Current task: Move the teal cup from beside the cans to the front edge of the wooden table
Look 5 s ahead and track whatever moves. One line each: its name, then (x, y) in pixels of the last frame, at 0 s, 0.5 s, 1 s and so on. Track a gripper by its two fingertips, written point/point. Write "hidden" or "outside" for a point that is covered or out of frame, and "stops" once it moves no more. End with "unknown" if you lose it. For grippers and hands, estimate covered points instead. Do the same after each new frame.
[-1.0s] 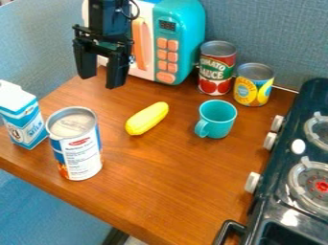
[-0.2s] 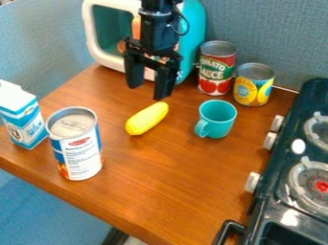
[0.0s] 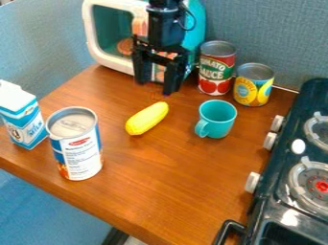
teal cup: (216, 120) (216, 120) (216, 120) (216, 120) (216, 122) (214, 127) (213, 133) (192, 147) (172, 162) (178, 171) (182, 180)
black robot gripper: (143, 82)/(171, 93) (168, 83)/(194, 93) (185, 101)/(210, 111) (190, 104)/(215, 115) (194, 108)/(216, 118) (196, 114)/(210, 120) (198, 121)/(204, 123) (178, 134)/(184, 137) (158, 148)/(164, 150) (165, 156)/(172, 159) (168, 155)/(178, 162)

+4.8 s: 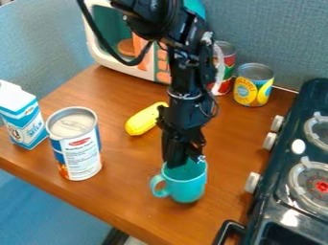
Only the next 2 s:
black robot gripper: (169, 163)/(176, 166) (165, 145)/(180, 154) (143, 113)/(165, 125) (97, 67)/(122, 78) (74, 59)/(100, 69)

